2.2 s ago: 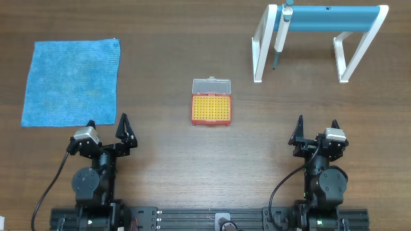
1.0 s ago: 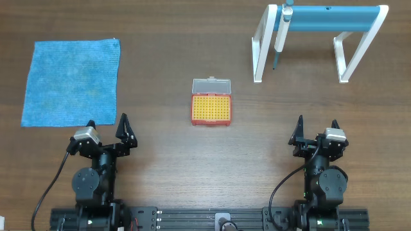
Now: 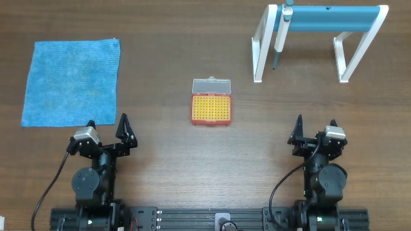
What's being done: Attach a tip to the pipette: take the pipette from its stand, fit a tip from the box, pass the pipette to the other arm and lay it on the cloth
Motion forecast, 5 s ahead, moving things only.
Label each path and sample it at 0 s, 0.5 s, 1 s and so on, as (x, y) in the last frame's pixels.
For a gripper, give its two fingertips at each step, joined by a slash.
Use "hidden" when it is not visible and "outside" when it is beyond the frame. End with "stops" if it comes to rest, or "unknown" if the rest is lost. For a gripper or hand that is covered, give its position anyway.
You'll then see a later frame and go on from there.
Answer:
white and blue pipette: (283, 31) (283, 31) (283, 31) (284, 31) (284, 31) (288, 30) (284, 29) (280, 28) (250, 50) (213, 77) (210, 74)
right gripper: (300, 114)/(333, 119) (283, 64)/(316, 69) (276, 48)/(308, 52) (271, 39)/(302, 42) (274, 37)/(304, 41) (281, 35)/(295, 37) (274, 35)/(288, 37) (267, 35)/(280, 37) (237, 56)/(251, 56) (201, 83)/(216, 80) (199, 81)/(215, 78)

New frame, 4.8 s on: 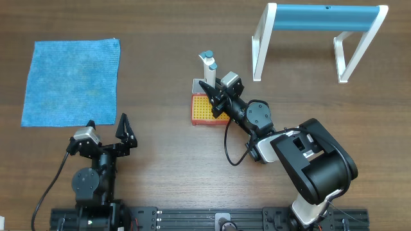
white and blue pipette: (210, 74) (209, 74) (207, 76) (207, 77) (207, 78) (207, 69) (215, 67) (217, 77) (218, 87) (211, 100) (205, 110)
yellow pipette tip: (210, 105) (210, 105) (210, 105) (210, 105) (210, 105) (209, 101) hidden hidden (219, 148) (212, 166) (215, 178)
left gripper: (91, 120)/(124, 114) (91, 120)/(124, 114) (91, 120)/(124, 114) (91, 120)/(124, 114) (91, 120)/(124, 114) (91, 120)/(124, 114) (91, 120)/(124, 114) (102, 117)/(130, 114) (113, 115)/(136, 114) (141, 117)/(151, 122) (195, 89)/(194, 93)
right gripper: (199, 81)/(215, 78) (199, 81)/(215, 78) (197, 83)/(213, 79) (197, 83)/(212, 79) (196, 83)/(212, 79) (195, 72)/(211, 69) (206, 80)/(219, 77) (206, 90)/(215, 88) (205, 99)/(211, 98) (198, 112)/(203, 112) (193, 124)/(196, 126)

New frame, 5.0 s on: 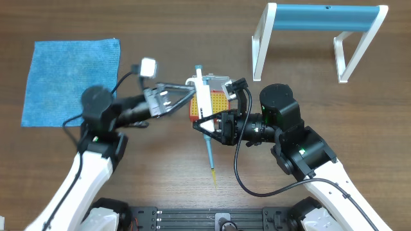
white and blue pipette: (205, 110) (205, 110) (205, 110) (188, 104) (119, 81) (63, 63) (64, 69) (70, 73) (65, 75) stops
yellow pipette tip: (215, 178) (211, 177) (208, 176) (193, 169) (130, 139) (80, 116) hidden hidden hidden (58, 121) (58, 121)
left gripper: (195, 89)/(194, 93) (206, 90)/(204, 94) (213, 91)/(211, 94) (195, 87)/(194, 89) (118, 67)/(123, 68) (57, 51)/(66, 51) (60, 55)/(70, 55) (65, 63)/(76, 63) (54, 40)/(78, 42) (51, 67)/(80, 63) (71, 130)/(106, 120)
right gripper: (193, 124)/(196, 126) (193, 124)/(196, 126) (194, 126)/(198, 128) (199, 130)/(208, 132) (214, 120)/(226, 122) (226, 111)/(242, 115) (228, 106)/(244, 114) (229, 105)/(245, 114) (233, 102)/(247, 112) (255, 111)/(278, 117) (284, 140)/(316, 138)

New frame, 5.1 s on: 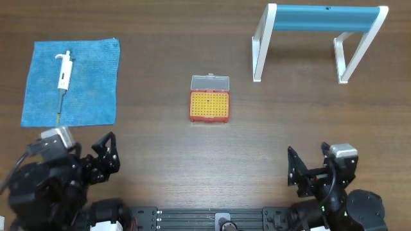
left gripper: (76, 144)/(112, 132) (80, 144)/(116, 132) (80, 108)/(115, 108) (87, 112)/(120, 111) (93, 115)/(125, 113) (98, 117)/(128, 115) stops
right gripper: (290, 147)/(324, 142) (293, 155)/(328, 155) (293, 155)/(328, 155) (294, 153)/(329, 154) (295, 152)/(329, 153) (295, 144)/(329, 144) (293, 124)/(326, 124) (291, 117)/(323, 117) stops

